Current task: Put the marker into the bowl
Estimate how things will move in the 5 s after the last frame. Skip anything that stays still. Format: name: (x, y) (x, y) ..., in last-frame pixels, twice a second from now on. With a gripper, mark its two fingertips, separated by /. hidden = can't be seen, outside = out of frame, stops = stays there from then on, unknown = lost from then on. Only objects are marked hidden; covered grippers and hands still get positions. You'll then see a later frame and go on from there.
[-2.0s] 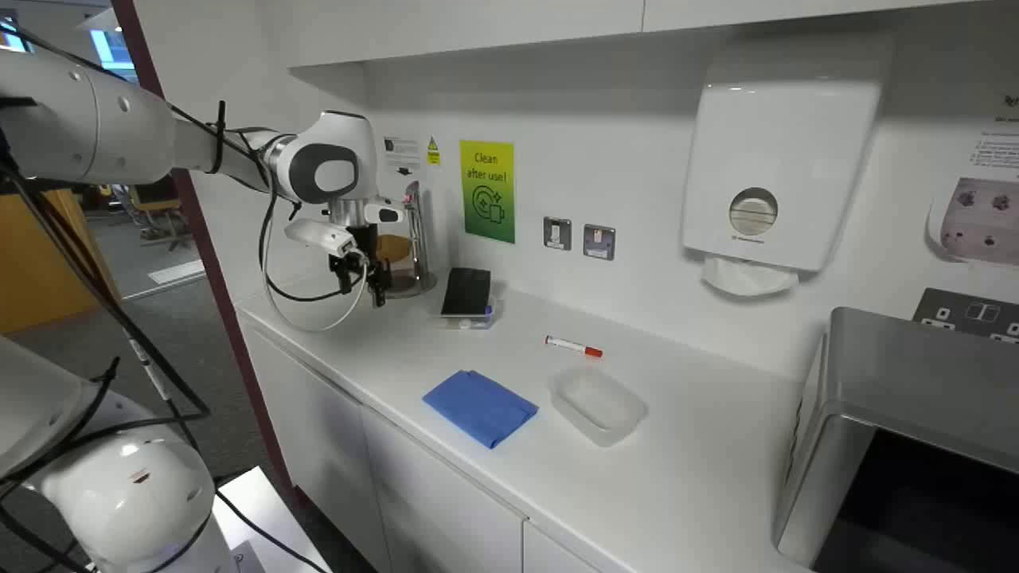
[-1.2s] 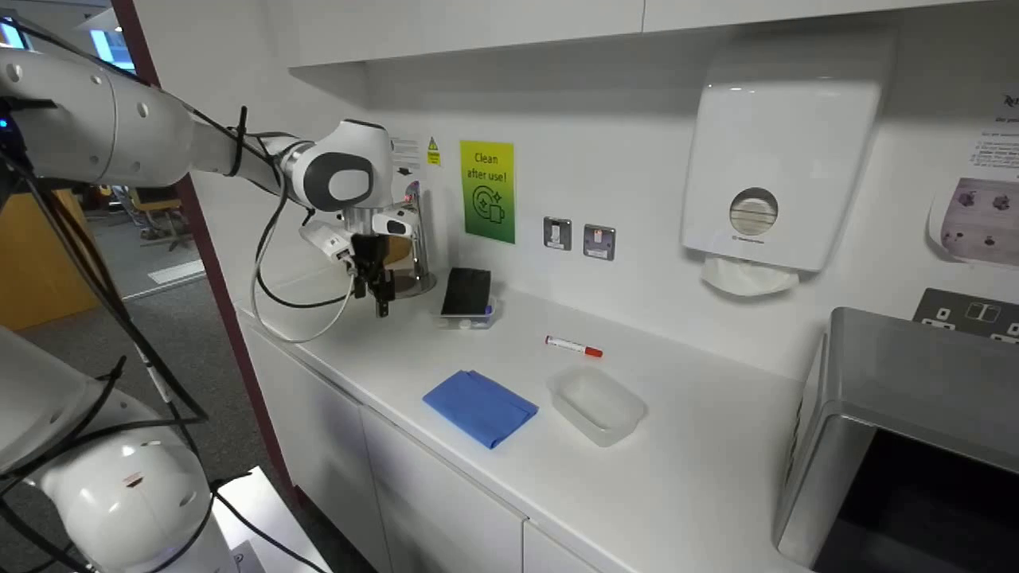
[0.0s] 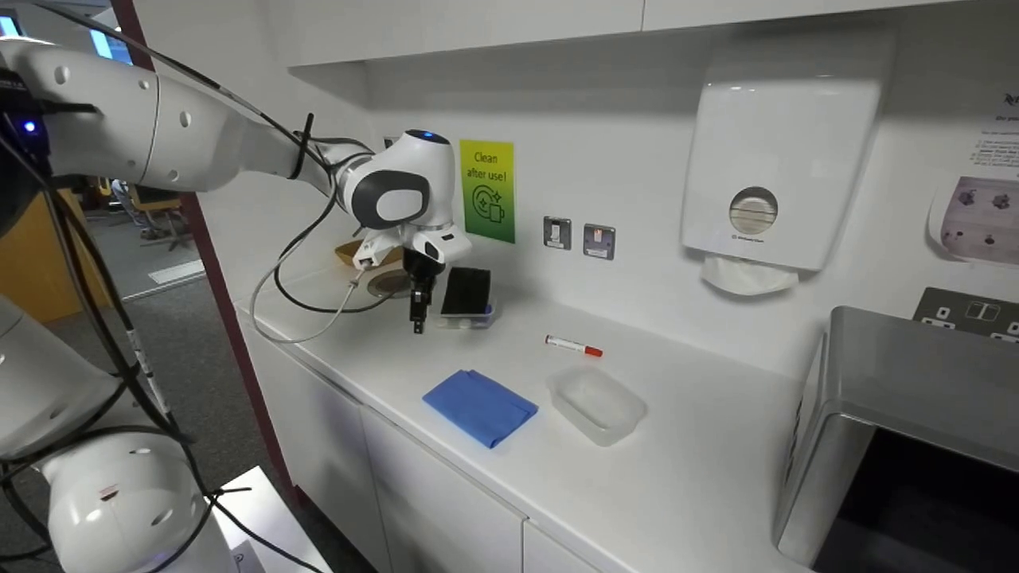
gripper: (420, 334)/(426, 307) (426, 342)/(441, 316) (468, 361)/(495, 338) (505, 360)/(536, 341) (523, 355)/(553, 340) (521, 356)/(551, 341) (522, 359)/(552, 344) (554, 361)/(582, 346) (571, 341)/(590, 323) (564, 335)/(578, 318) (562, 341)/(574, 324)

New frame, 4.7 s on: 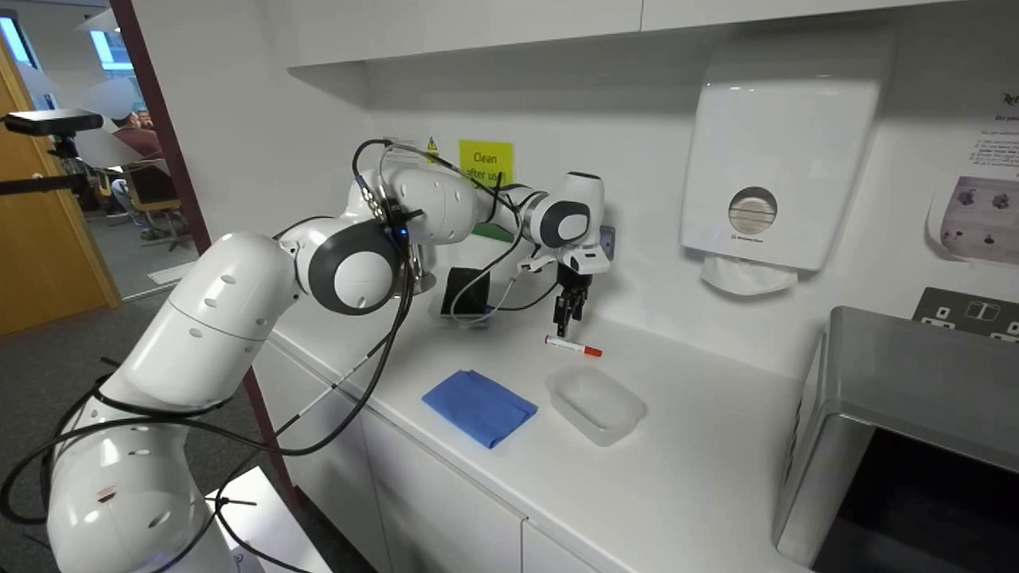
white marker with red cap: (573, 345) (573, 345) (573, 345) (573, 345) (573, 345) (573, 345) (573, 345) (575, 339) (577, 325) (574, 315) (576, 306)
gripper: (562, 338)/(575, 321) (562, 343)/(574, 327) (562, 347)/(574, 332) (564, 352)/(575, 336) (564, 353)/(575, 337) (565, 356)/(575, 342) (569, 352)/(572, 347) (571, 347)/(573, 344) (574, 330)/(576, 326) (570, 321)/(573, 318) (575, 311)/(577, 308)

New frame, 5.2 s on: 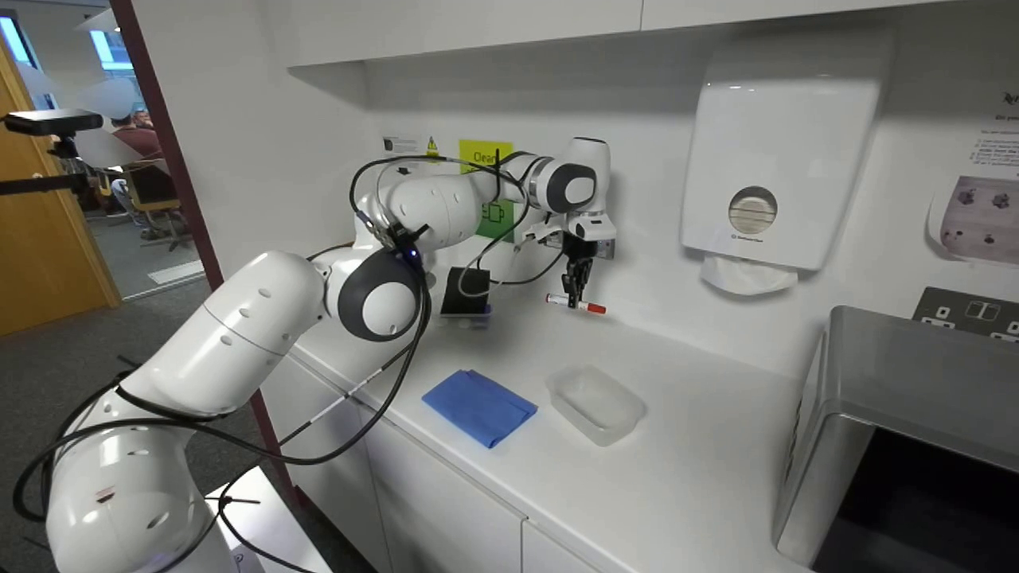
white marker with red cap: (576, 304) (566, 291) (550, 291) (539, 313) (530, 342) (549, 350) (558, 359) (565, 373) (576, 378) (587, 381) (594, 381)
gripper: (573, 310)/(576, 306) (562, 296)/(565, 293) (546, 297)/(548, 294) (534, 306)/(537, 303) (526, 349)/(532, 346) (545, 357)/(554, 355) (553, 362)/(562, 359) (558, 376)/(567, 374) (573, 384)/(581, 381) (582, 386)/(589, 383) (590, 387)/(597, 383)

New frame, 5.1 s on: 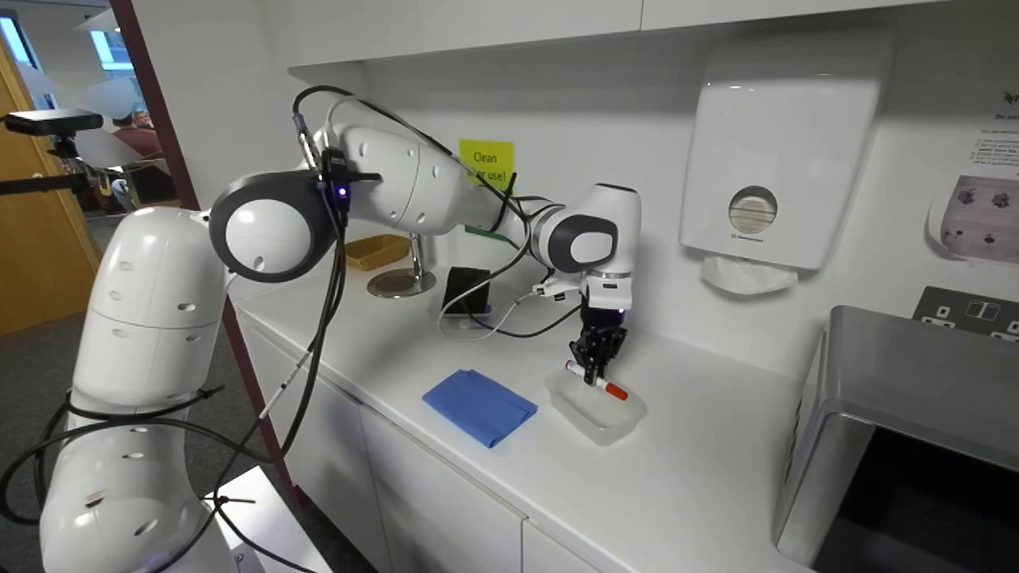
white marker with red cap: (596, 380) (596, 377) (596, 377) (597, 379) (595, 381) (592, 384) (588, 393) (584, 402) (581, 410) stops
gripper: (591, 386)/(598, 382) (590, 382)/(597, 379) (591, 381)/(597, 377) (593, 383)/(599, 380) (591, 385)/(597, 381) (588, 388)/(594, 384) (583, 394)/(589, 391) (588, 400)/(595, 397) (580, 401)/(603, 391) (578, 375)/(608, 358) (569, 334)/(584, 312)

